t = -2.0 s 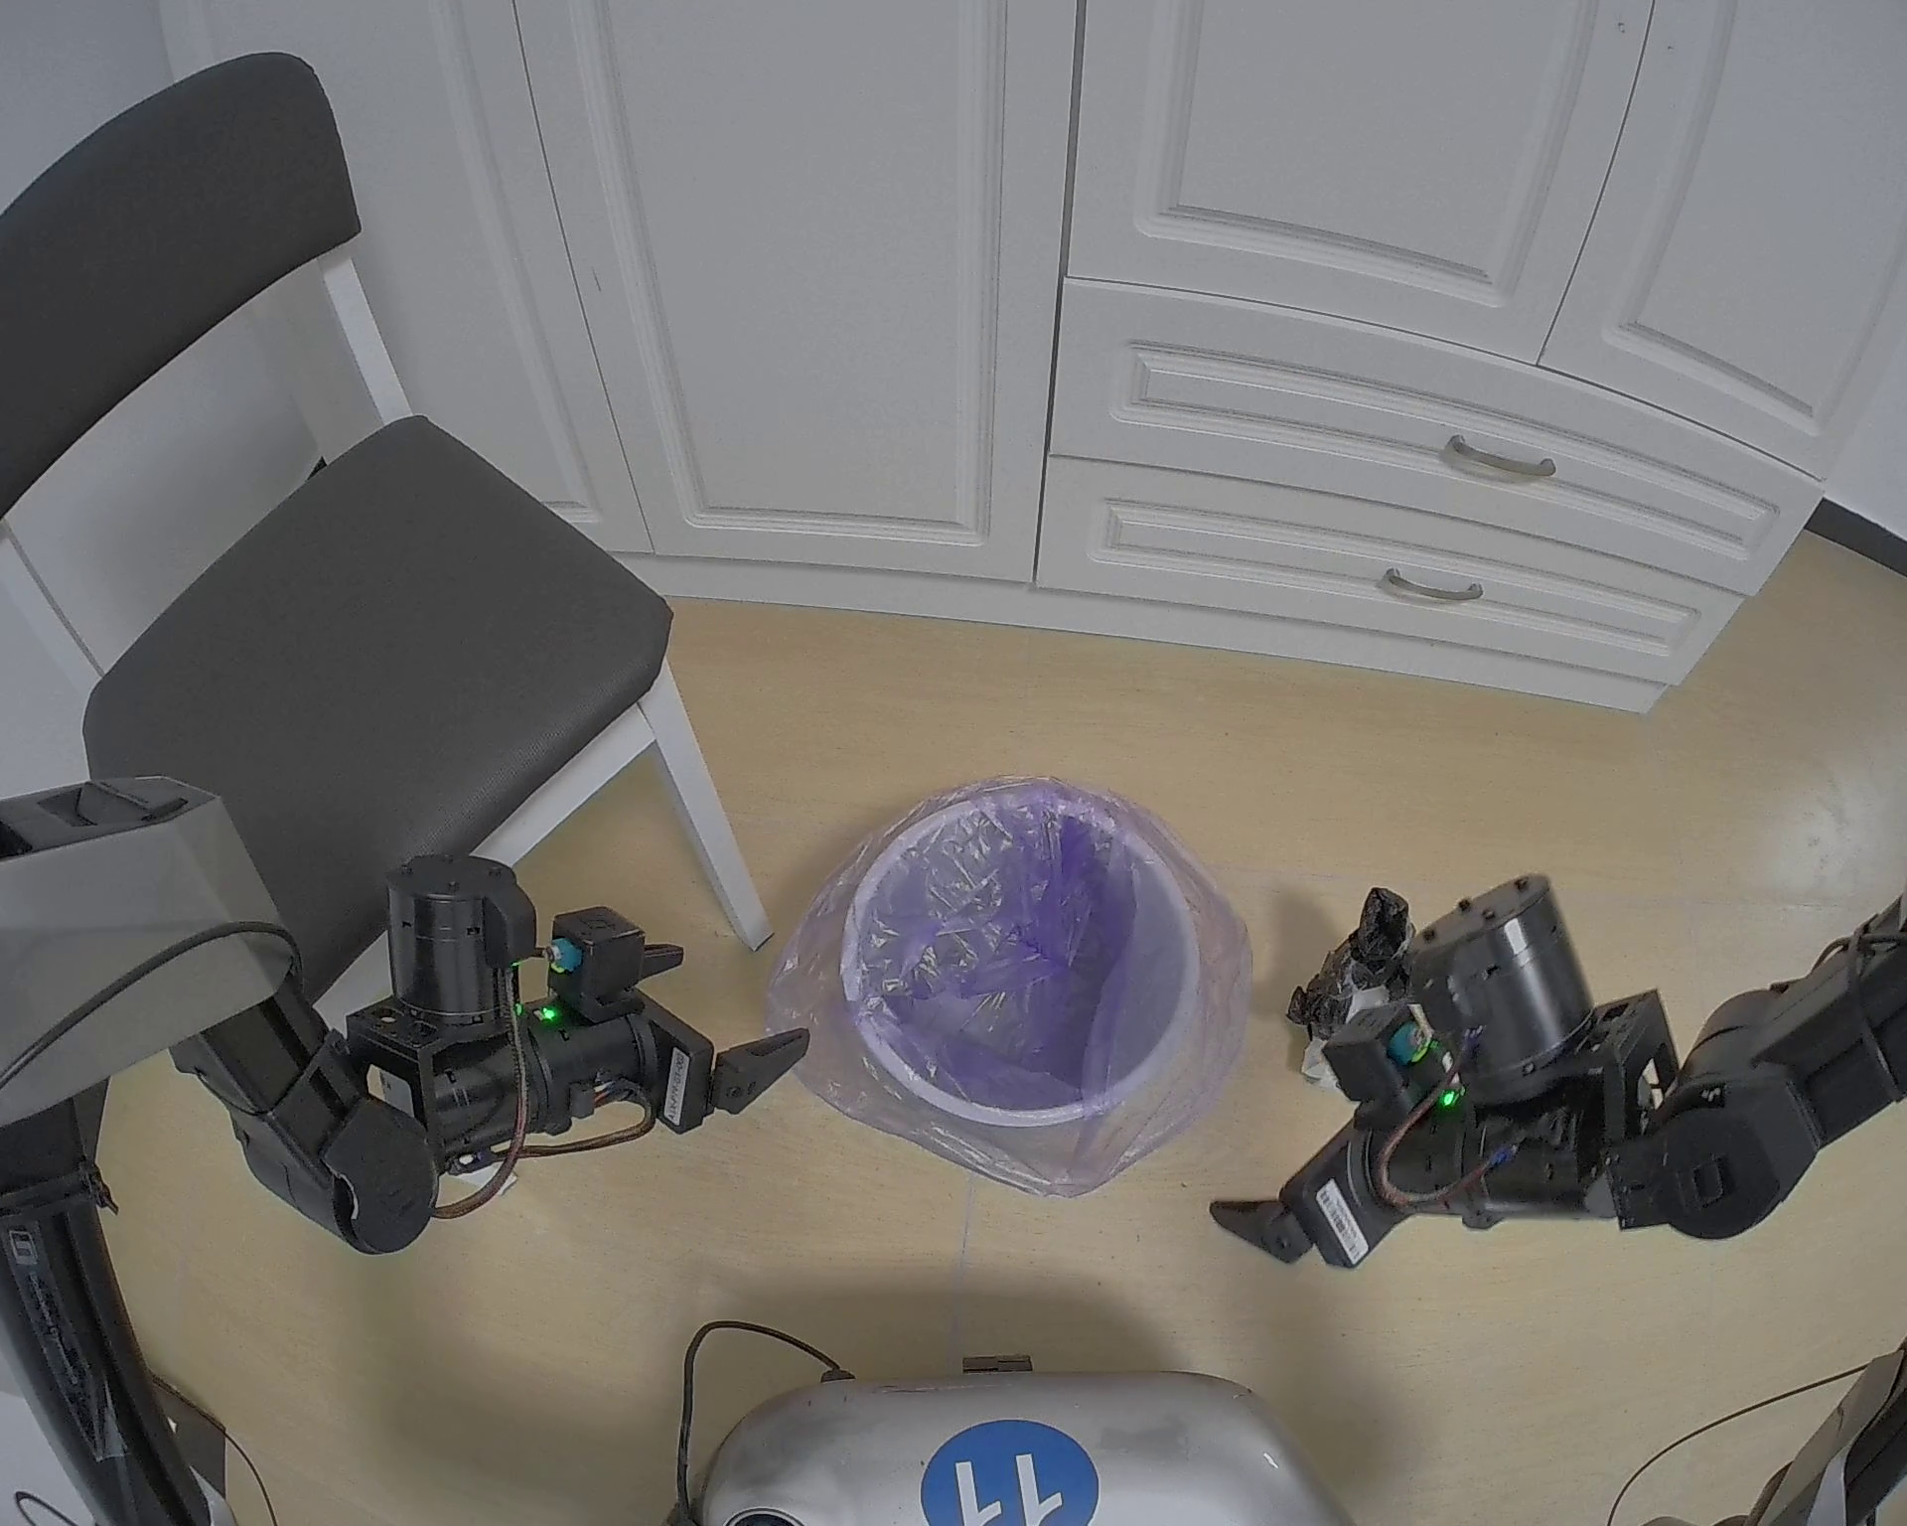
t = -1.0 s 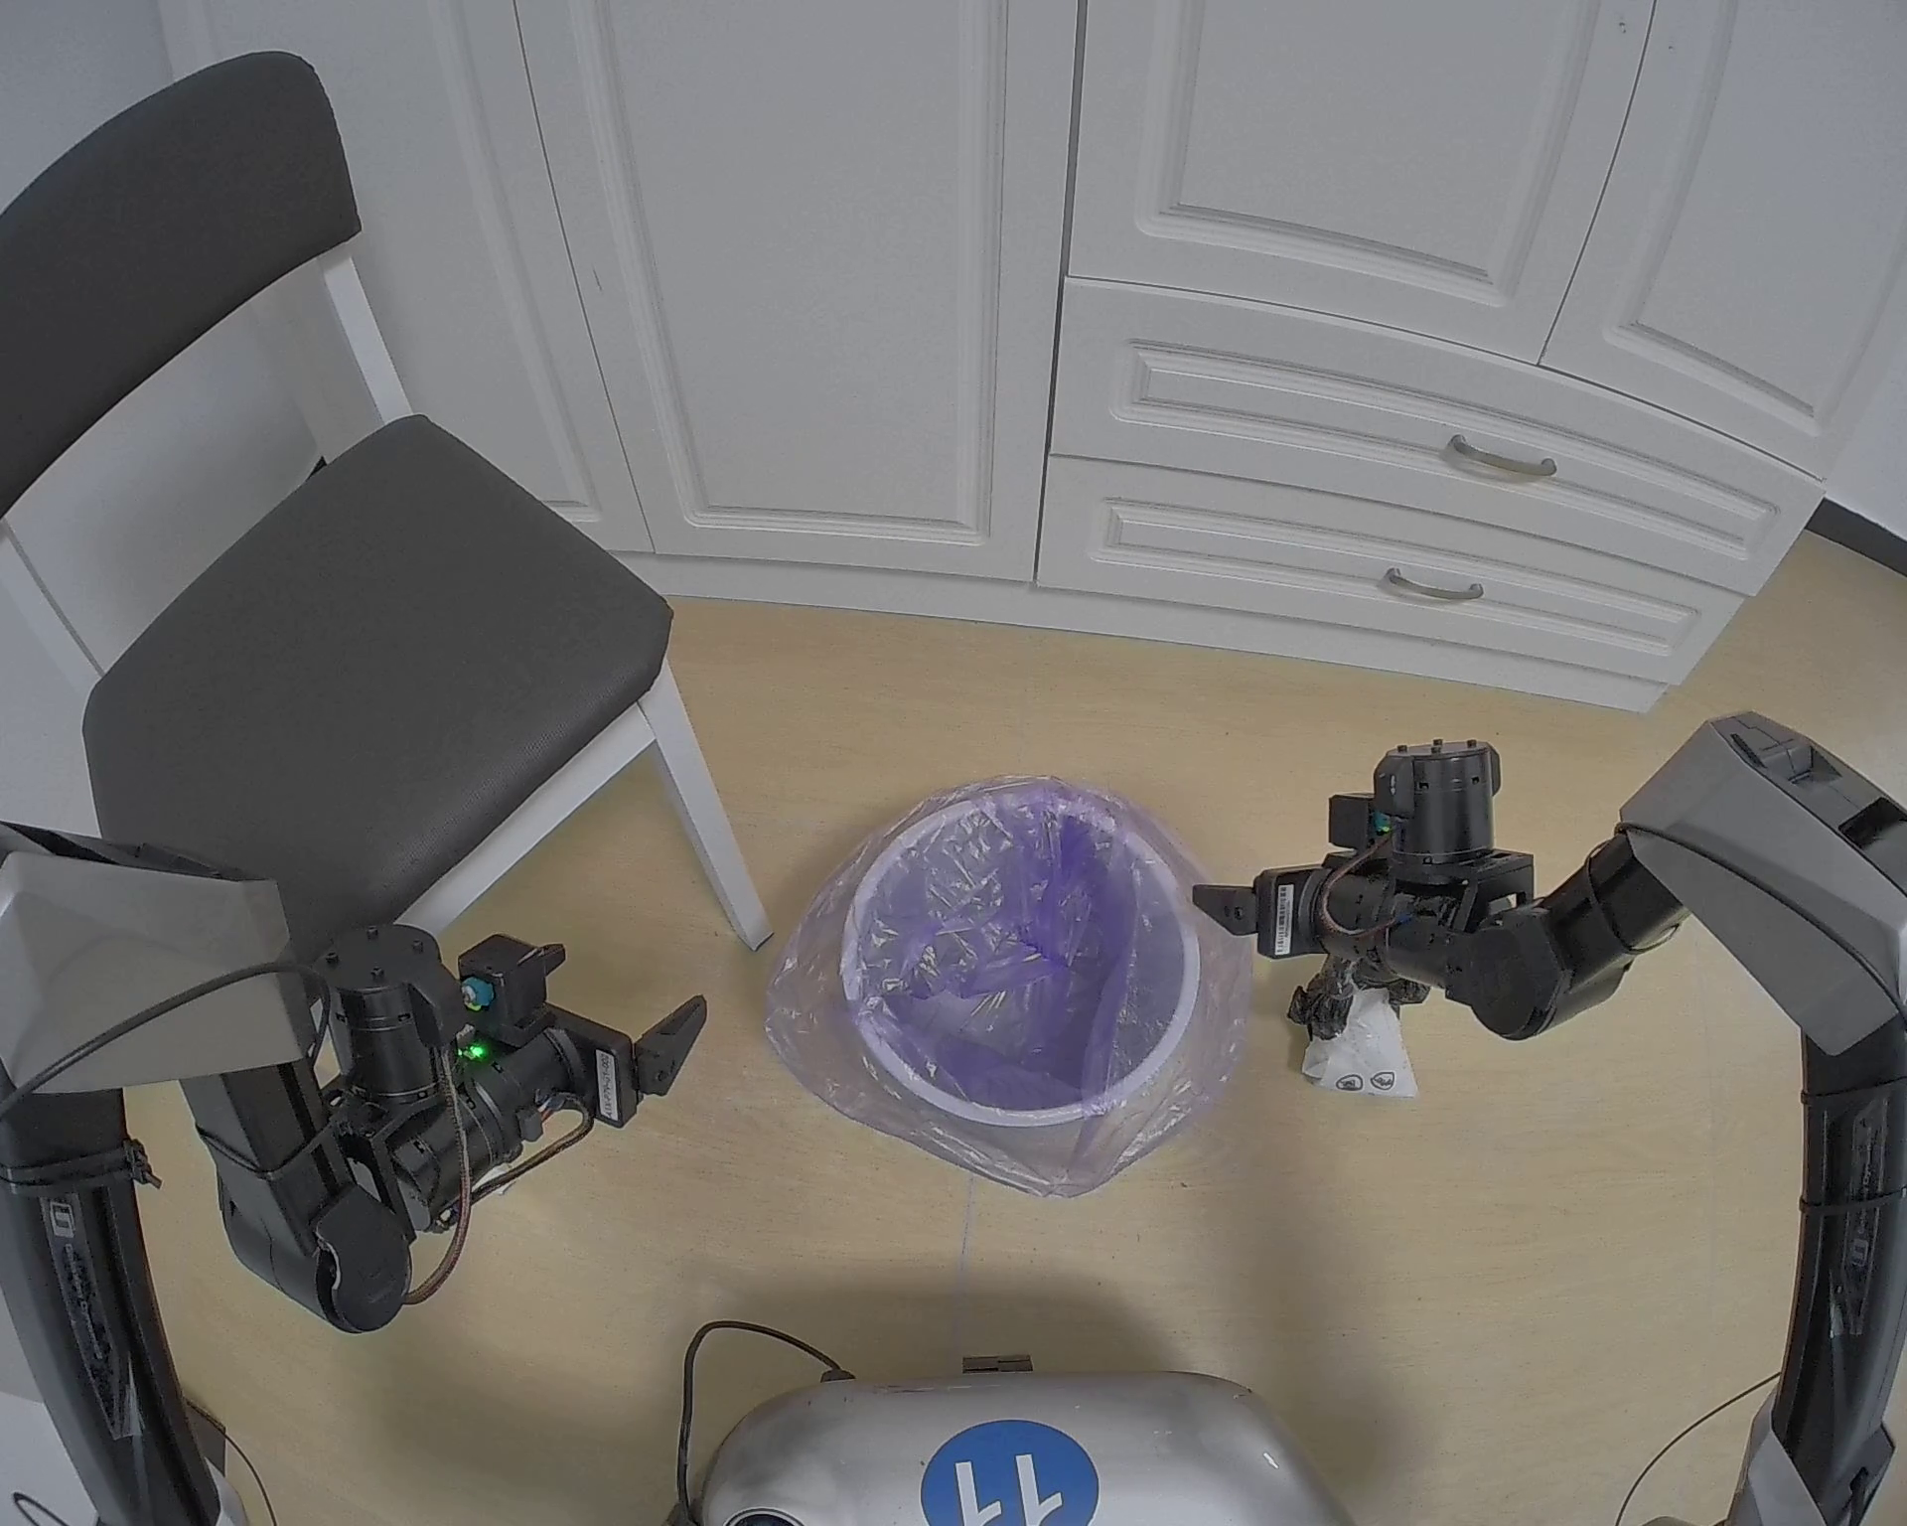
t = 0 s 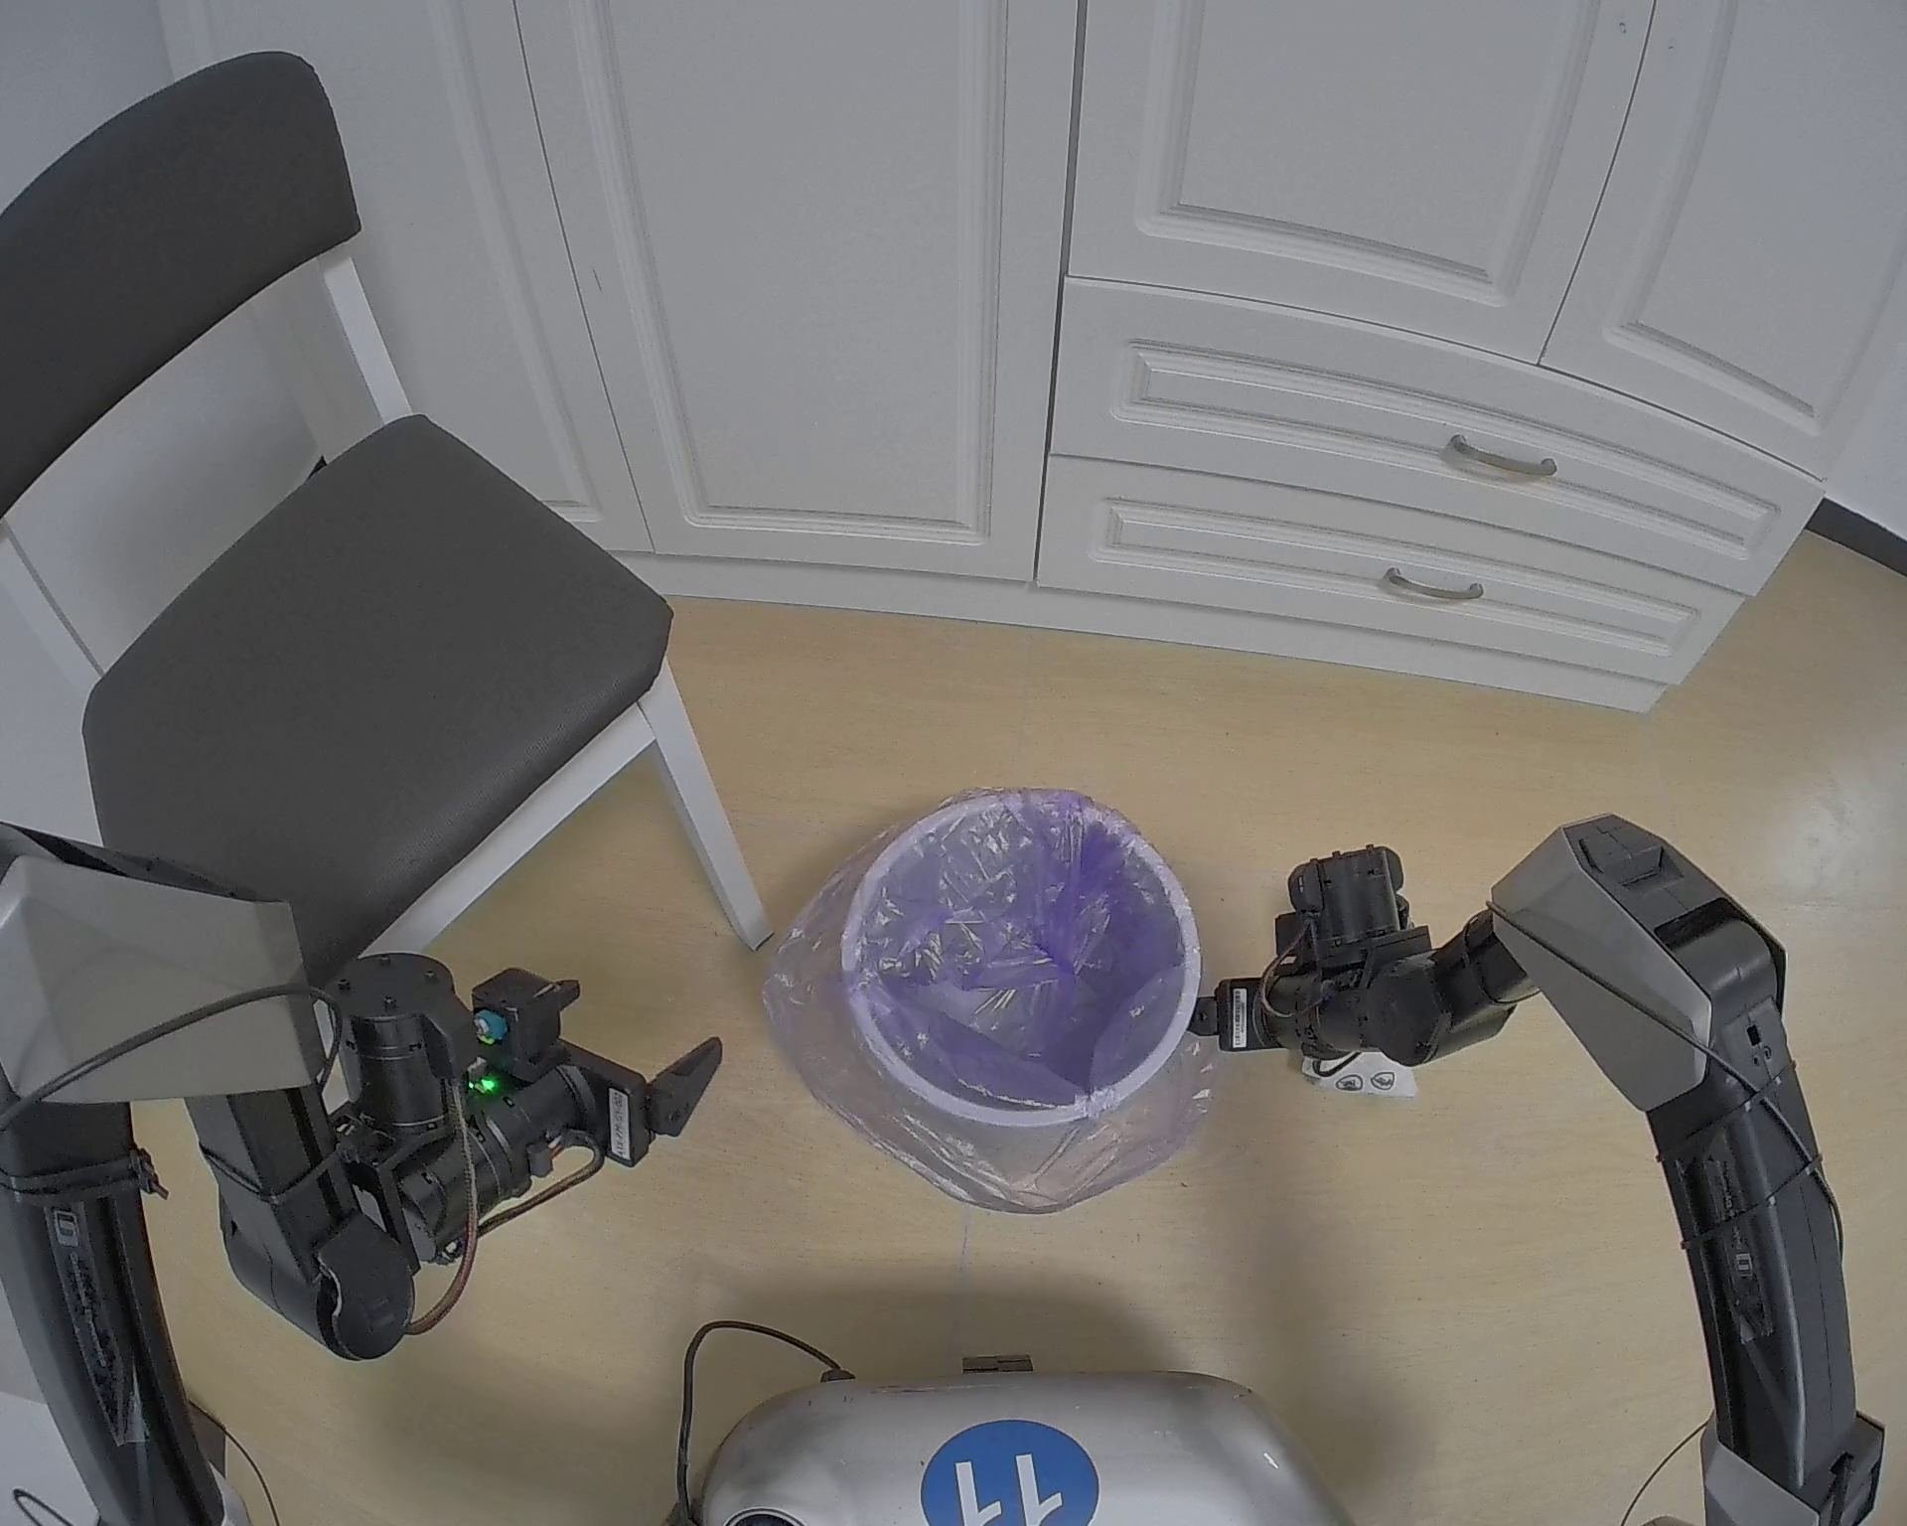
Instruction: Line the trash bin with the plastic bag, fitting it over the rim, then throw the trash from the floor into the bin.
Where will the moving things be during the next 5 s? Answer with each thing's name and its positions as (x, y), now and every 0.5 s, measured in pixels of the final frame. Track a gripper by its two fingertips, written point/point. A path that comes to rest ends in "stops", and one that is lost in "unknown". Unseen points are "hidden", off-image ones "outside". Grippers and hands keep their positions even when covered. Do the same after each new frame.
robot's left gripper: (578, 992)/(714, 1046) (647, 1000)/(775, 1049) (701, 957)/(815, 992) (736, 946)/(840, 985) (743, 962)/(845, 1001) (731, 984)/(834, 1029) (702, 1003)/(815, 1059) (674, 938)/(803, 1006) (796, 832)/(925, 899) (857, 863)/(969, 934) (792, 820)/(898, 892)
robot's right gripper: (1182, 1016)/(1283, 1009) (1187, 1026)/(1288, 1024) (1164, 1015)/(1265, 1016) (1147, 1040)/(1249, 1045) (1148, 1079)/(1255, 1088) (1156, 1065)/(1265, 1069) (1228, 1074)/(1337, 1041) (1314, 1038)/(1431, 994) (1345, 995)/(1467, 949) (1372, 969)/(1494, 926) (1379, 964)/(1501, 924)

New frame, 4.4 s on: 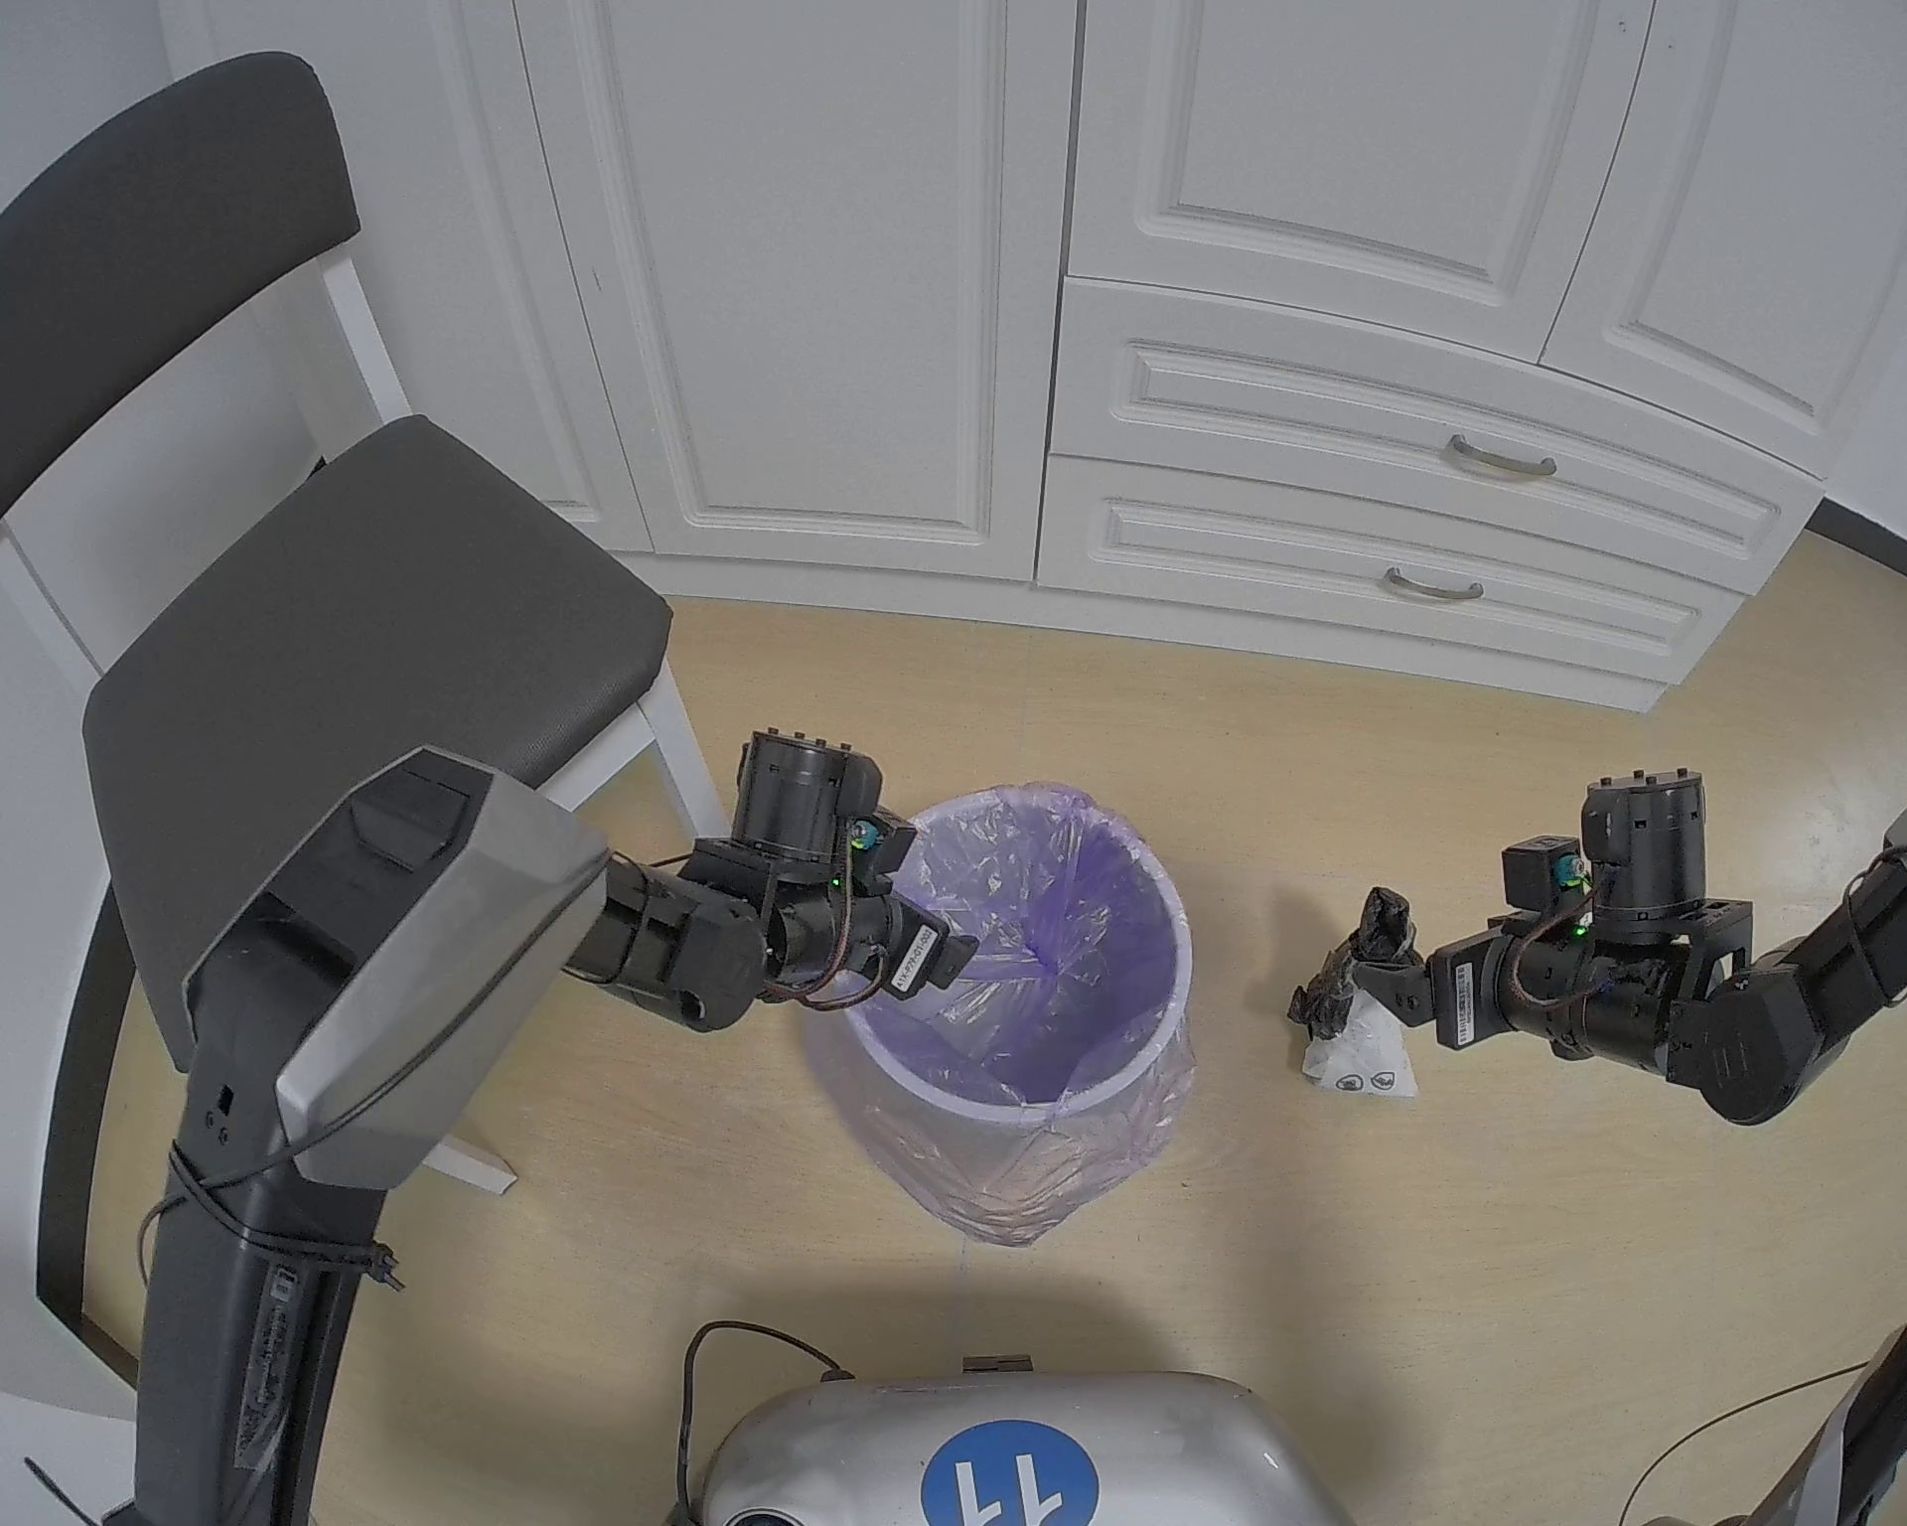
robot's left gripper: (853, 868)/(966, 939) (802, 832)/(907, 905) (833, 809)/(950, 873) (925, 844)/(1050, 930) (932, 916)/(1044, 1005) (905, 900)/(993, 1006) (893, 911)/(979, 1017) (948, 848)/(1038, 948) (964, 849)/(1074, 922) (968, 848)/(1092, 900) (930, 874)/(1062, 933)
robot's right gripper: (1369, 972)/(1491, 929) (1380, 963)/(1501, 923) (1382, 963)/(1503, 923) (1388, 955)/(1510, 916) (1410, 945)/(1529, 910) (1421, 942)/(1540, 908) stops

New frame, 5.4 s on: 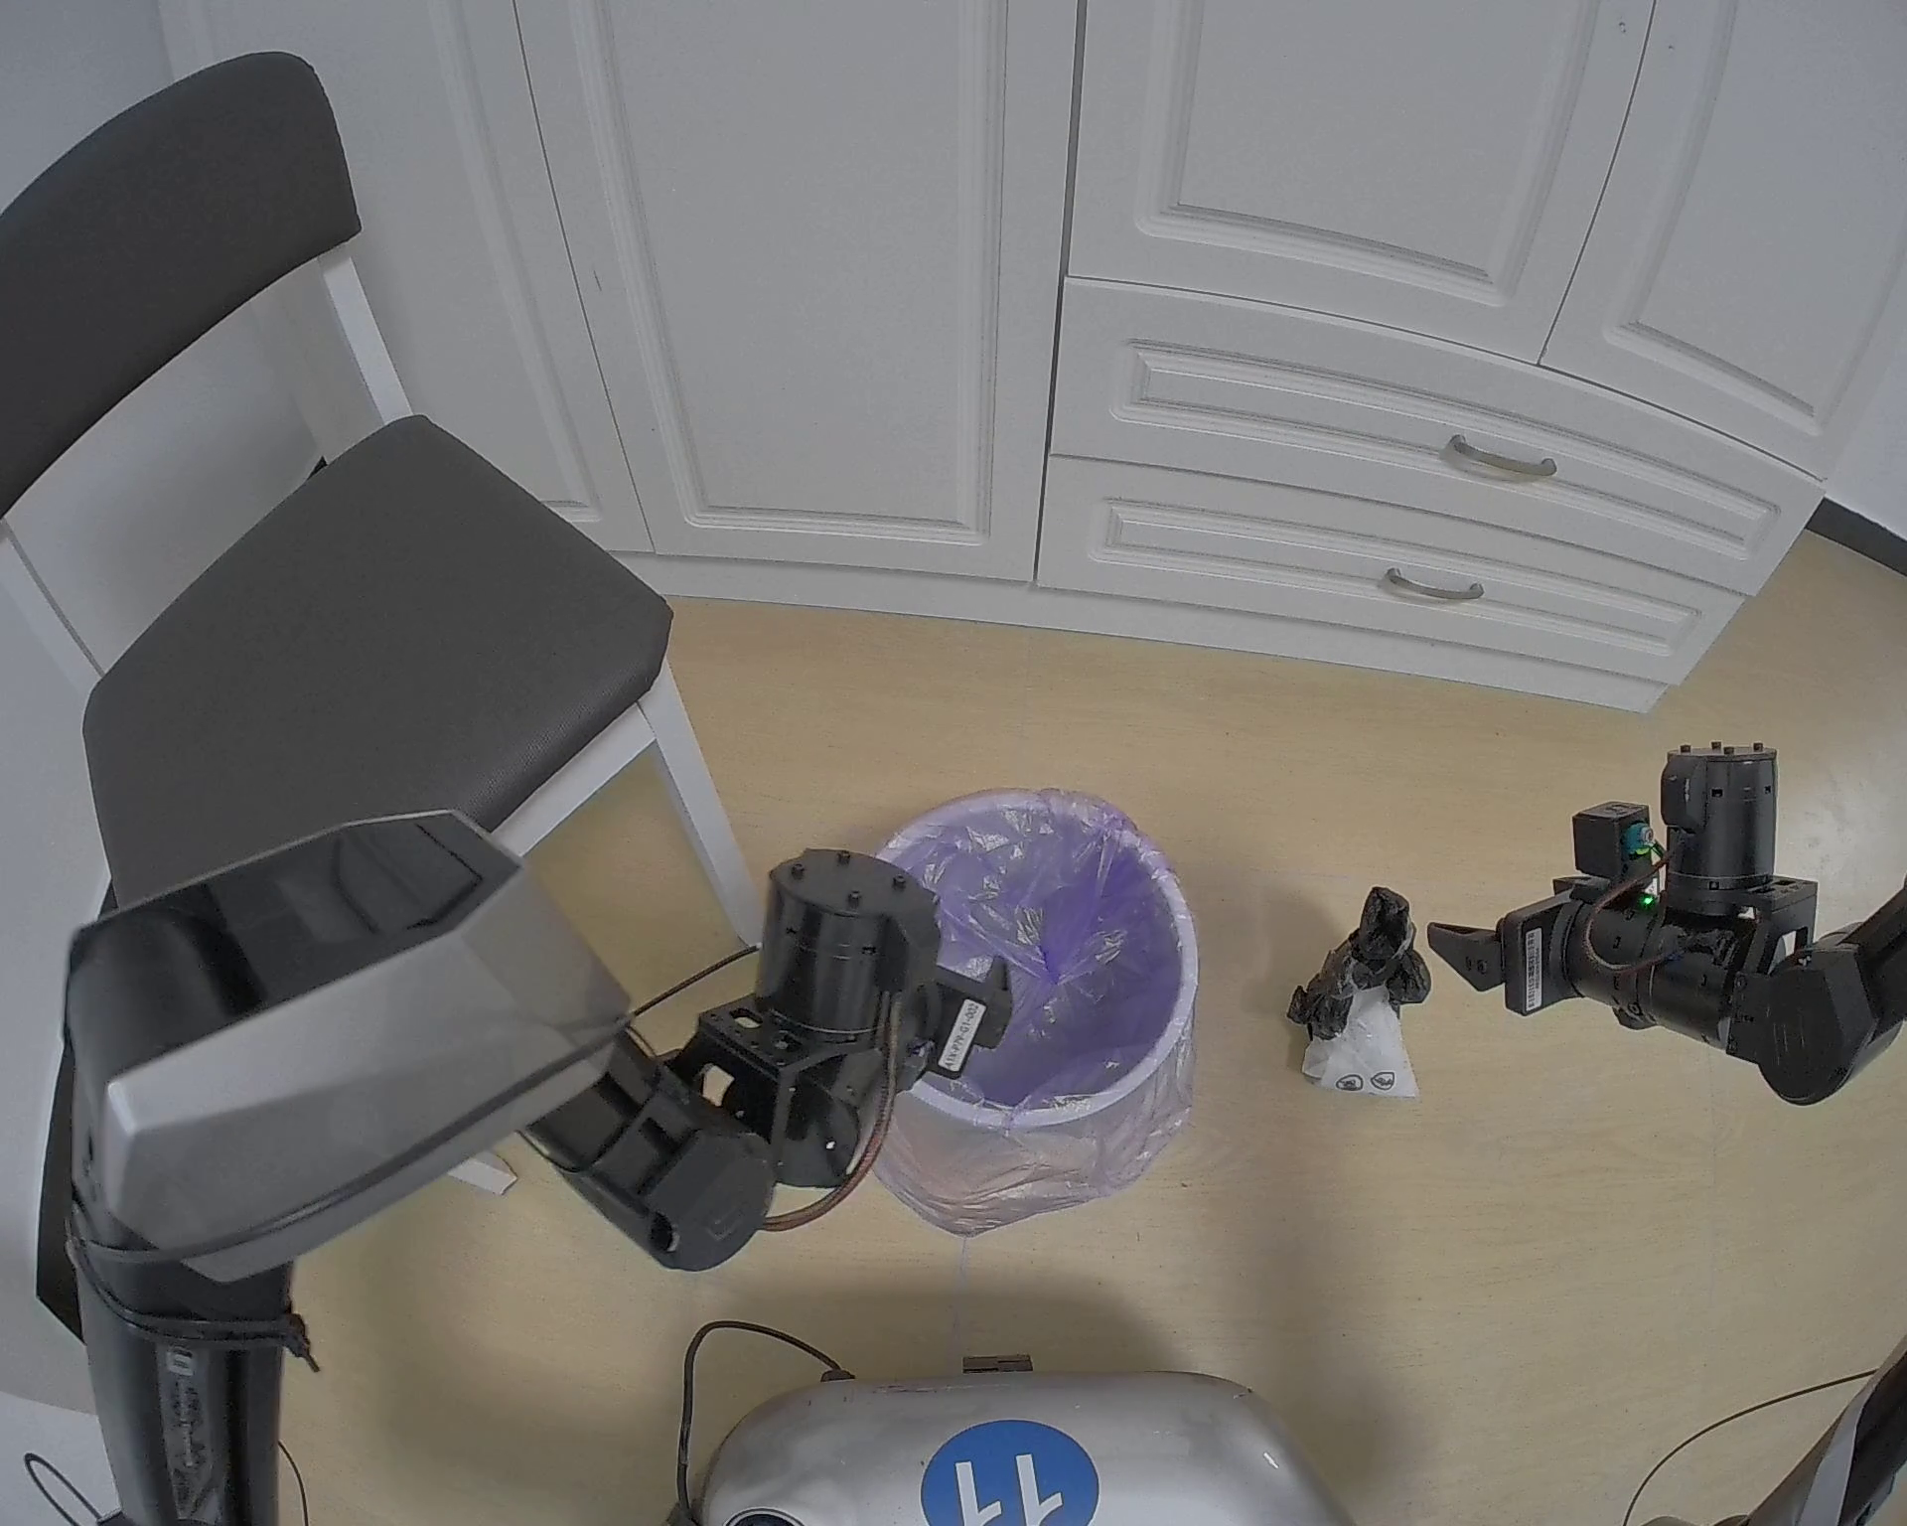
robot's left gripper: (837, 902)/(990, 962) (680, 935)/(824, 989) (736, 849)/(876, 876) (759, 843)/(893, 864) (736, 831)/(869, 847) (720, 828)/(850, 839) (721, 853)/(848, 863) (725, 861)/(850, 863) (707, 837)/(838, 833) (730, 814)/(866, 816) (717, 797)/(853, 817)
robot's right gripper: (1438, 933)/(1557, 890) (1409, 951)/(1528, 906) (1385, 933)/(1505, 897) (1384, 933)/(1503, 899) (1382, 942)/(1501, 907) (1383, 944)/(1502, 909) (1381, 948)/(1499, 913) (1375, 952)/(1494, 916) (1311, 937)/(1435, 916) (1167, 850)/(1302, 802) (1077, 851)/(1210, 801)

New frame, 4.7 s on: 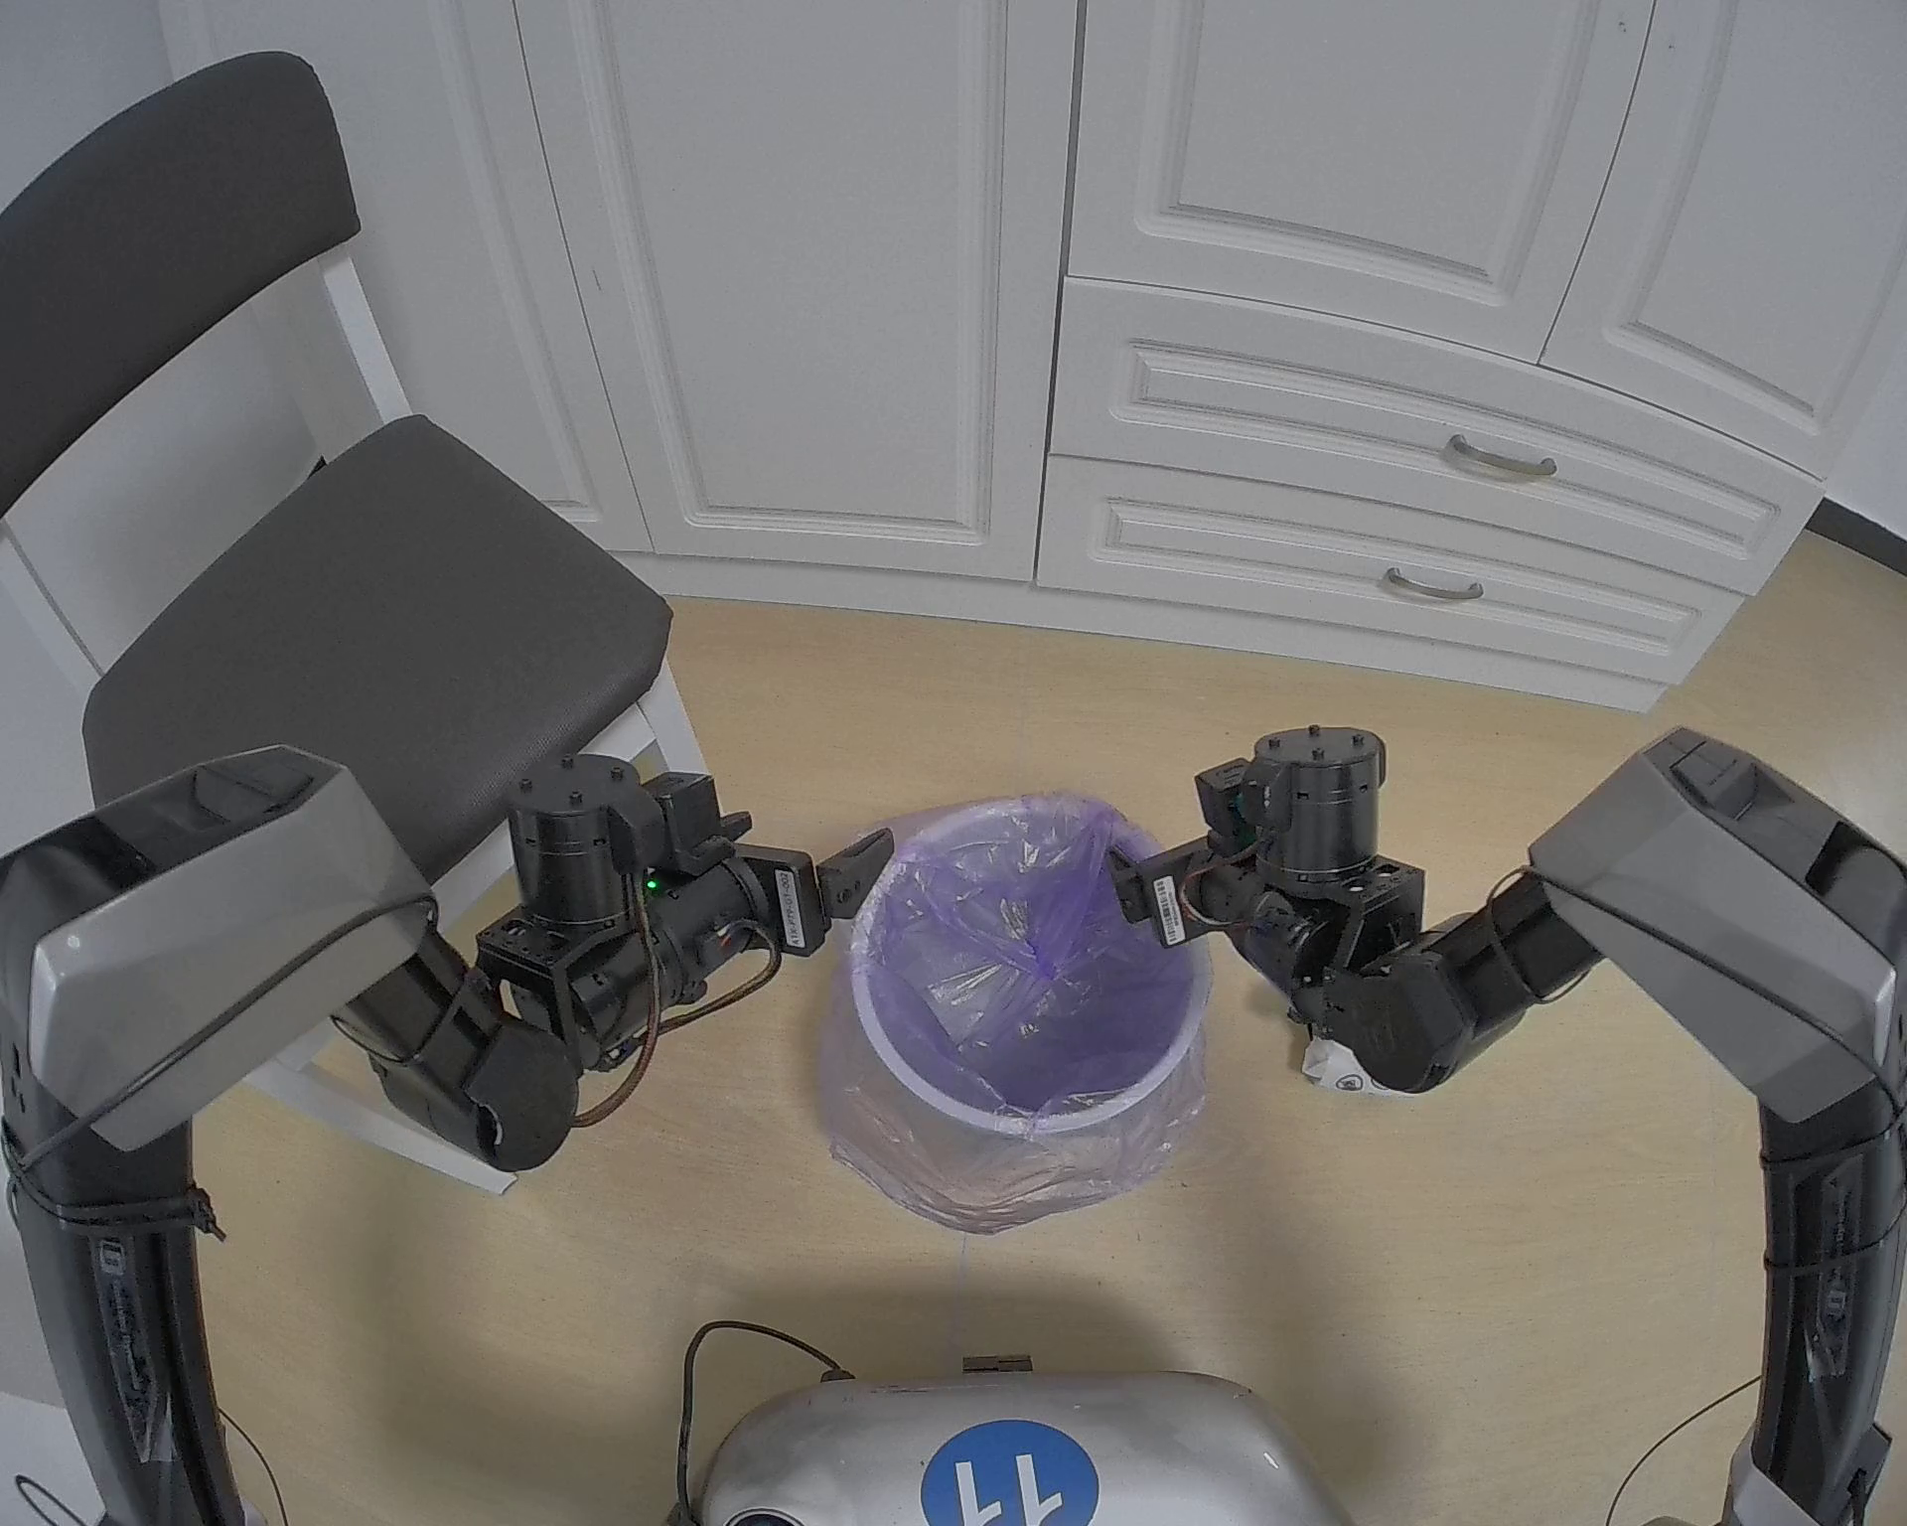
white round trash bin: (1025, 972) (1025, 972) (1024, 971) (1021, 970) (1018, 976) (1011, 985) (1004, 994) (998, 1003) stops
translucent purple plastic bag: (1016, 1004) (1016, 1004) (1015, 1004) (1012, 1002) (1005, 1006) (995, 1016) (985, 1026) (977, 1035) stops
robot's left gripper: (745, 822)/(880, 837) (714, 796)/(850, 816) (697, 782)/(833, 799) stops
robot's right gripper: (1118, 852)/(1250, 799) (1070, 836)/(1201, 790) (1104, 813)/(1230, 776) (1144, 779)/(1267, 749) (1129, 810)/(1250, 785) (1148, 815)/(1268, 794) (1074, 791)/(1202, 774) (1035, 794)/(1161, 776) (1055, 811)/(1179, 791) (1090, 820)/(1210, 800) (1097, 806)/(1218, 786)

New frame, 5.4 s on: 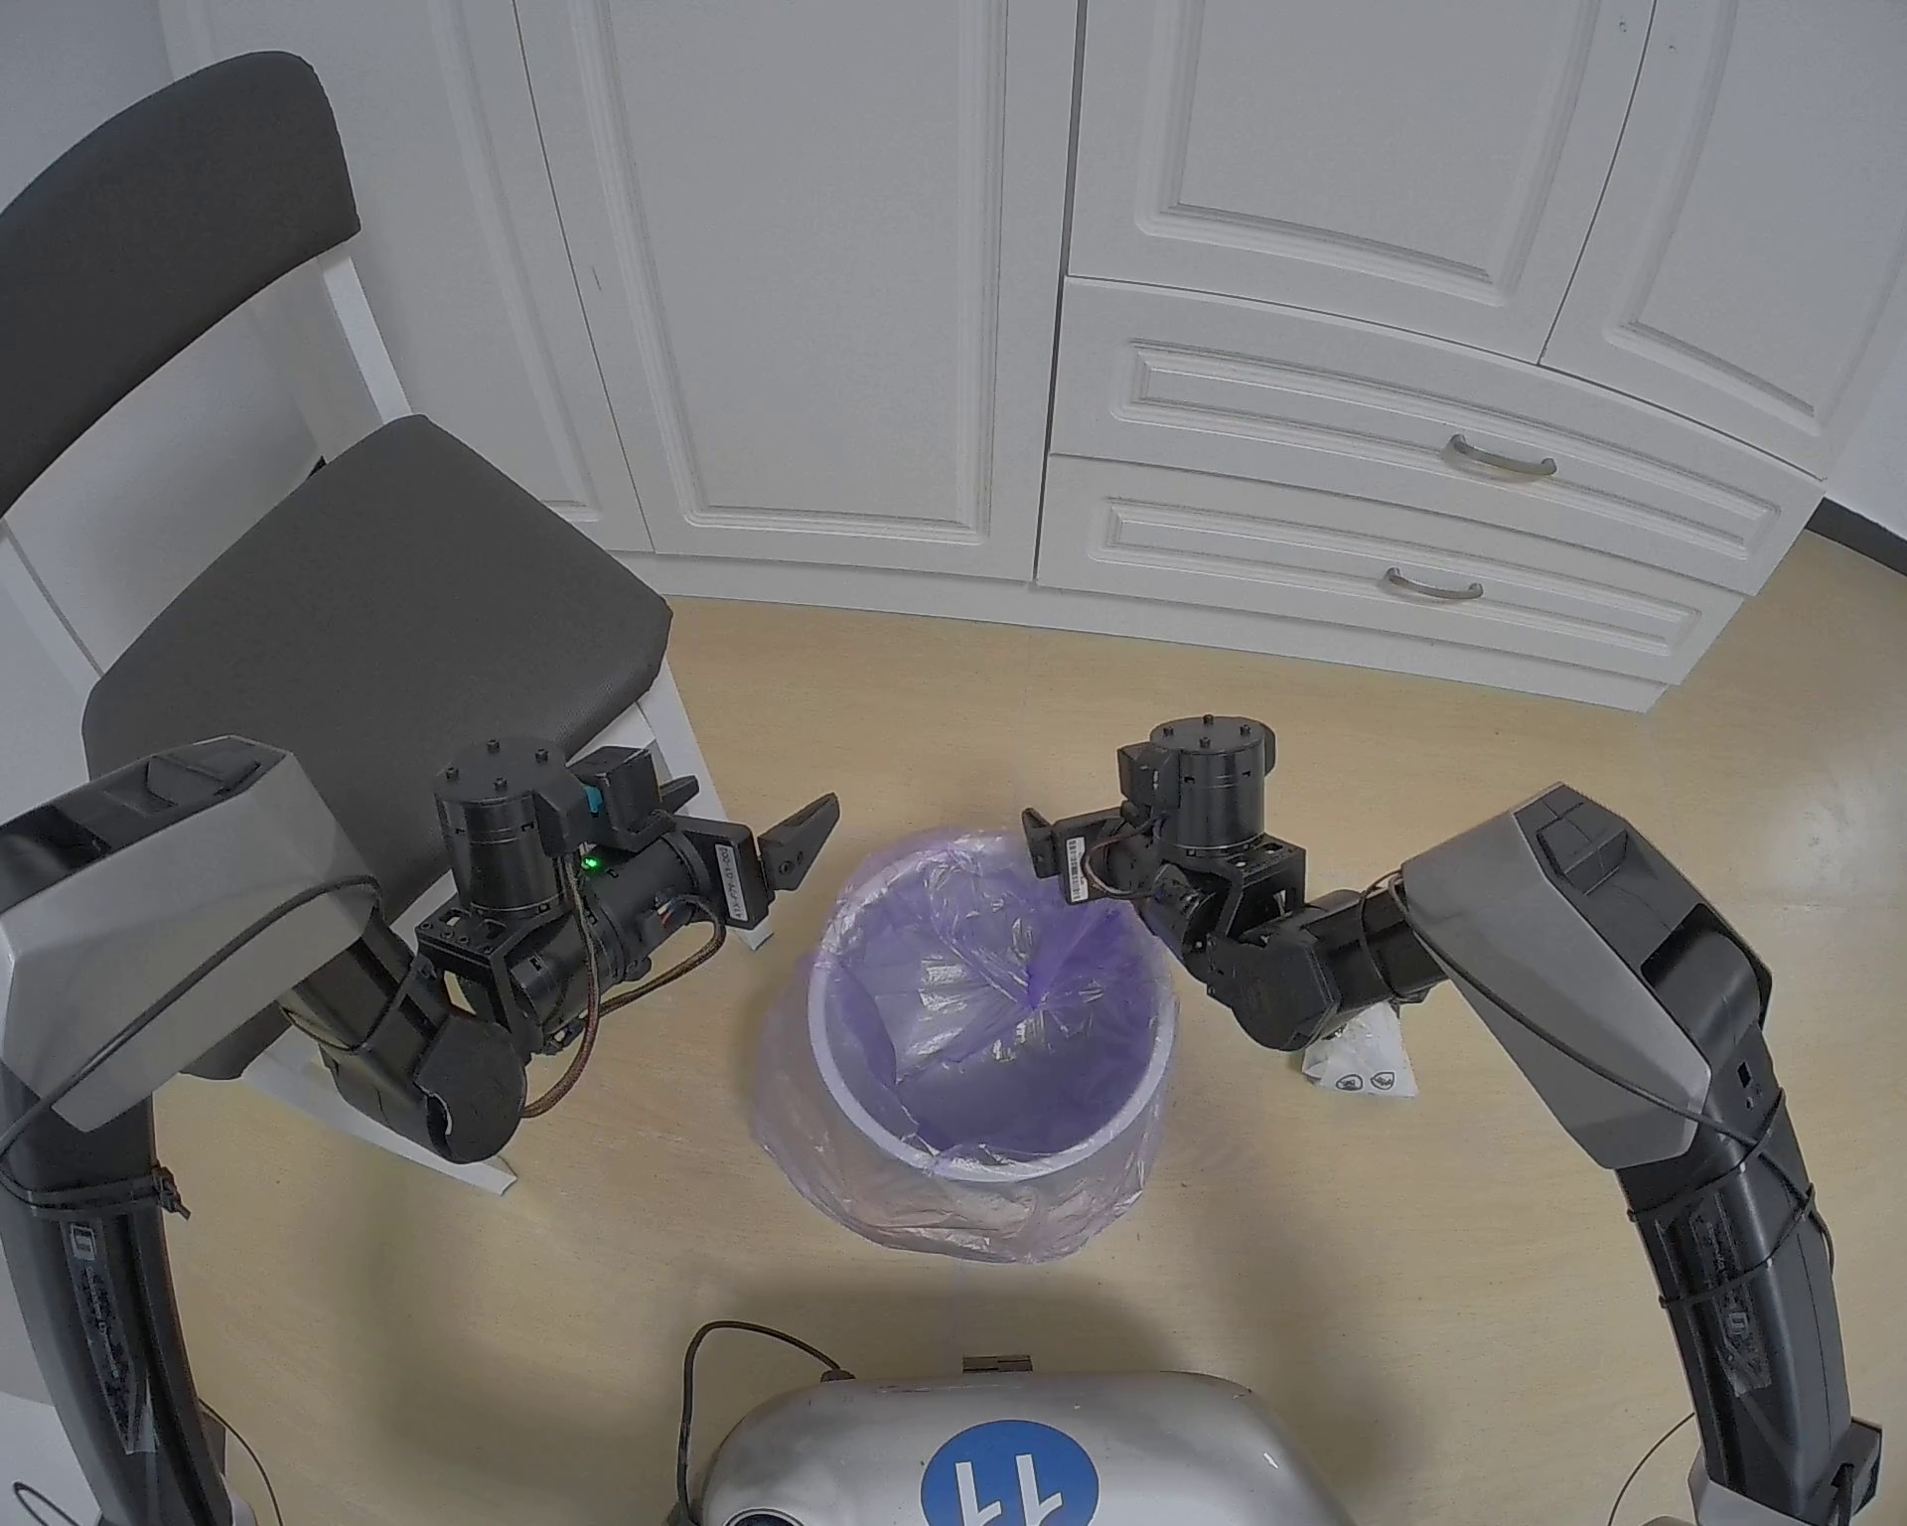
robot's left gripper: (693, 785)/(827, 801) (692, 785)/(826, 801) (691, 779)/(825, 795) (688, 775)/(822, 790) (687, 774)/(821, 790) (687, 774)/(821, 789) (684, 773)/(818, 788) (682, 771)/(815, 785) (682, 771)/(817, 786) (701, 818)/(845, 862) (659, 945)/(808, 1017)
robot's right gripper: (1033, 817)/(1161, 787) (1008, 866)/(1138, 824) (999, 923)/(1125, 862) (1038, 852)/(1163, 808) (1014, 866)/(1140, 818) (979, 830)/(1109, 789) (988, 801)/(1115, 770) (1000, 818)/(1124, 788) (1030, 834)/(1157, 796) (1230, 920)/(1368, 864) (1454, 934)/(1587, 909)

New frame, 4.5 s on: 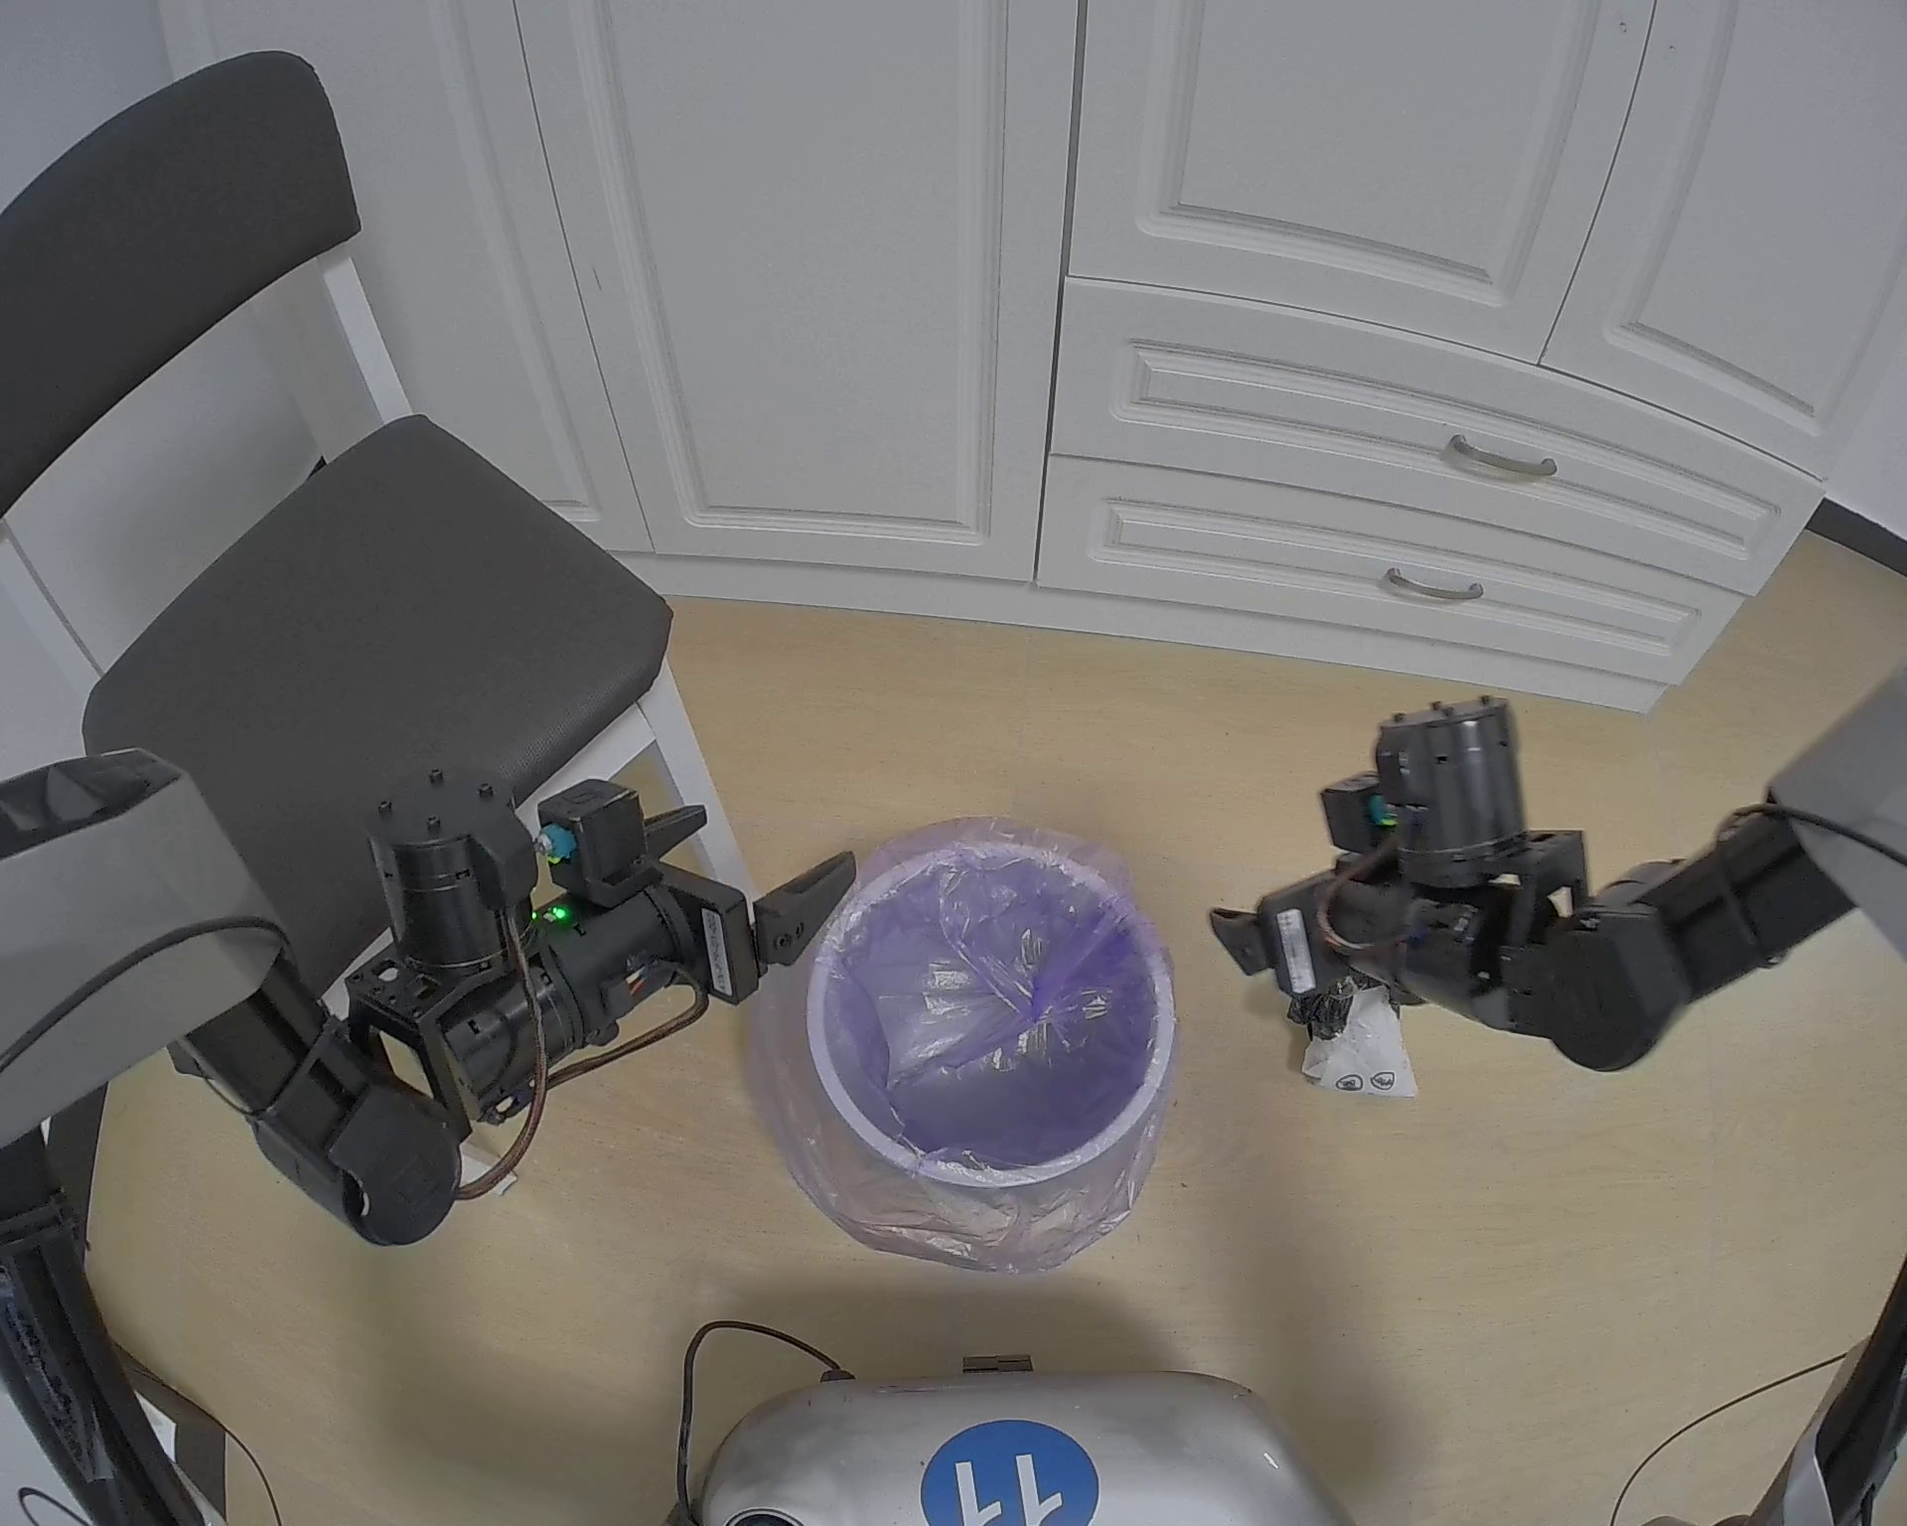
crumpled black and white trash: (1362, 1001) (1362, 1001) (1362, 1001) (1362, 1001) (1362, 1001) (1362, 1001) (1375, 963) (1391, 916) (1222, 825) (1024, 858) (962, 978)
robot's left gripper: (701, 818)/(845, 862) (659, 945)/(808, 1017) (527, 993)/(683, 1077) (446, 968)/(601, 1046) (399, 955)/(551, 1036) (380, 952)/(531, 1036) (381, 948)/(532, 1033) (368, 937)/(519, 1022) (352, 919)/(501, 1004) (330, 906)/(476, 994) (310, 889)/(454, 979)
robot's right gripper: (1230, 920)/(1368, 864) (1454, 934)/(1587, 909) (1449, 915)/(1573, 875) (1514, 786)/(1613, 759) (1512, 913)/(1616, 909) (1395, 969)/(1492, 977) (1335, 978)/(1392, 986) (1400, 931)/(1406, 931) (1260, 784)/(1268, 784) (1024, 888)/(1031, 888) (997, 998)/(1003, 998)

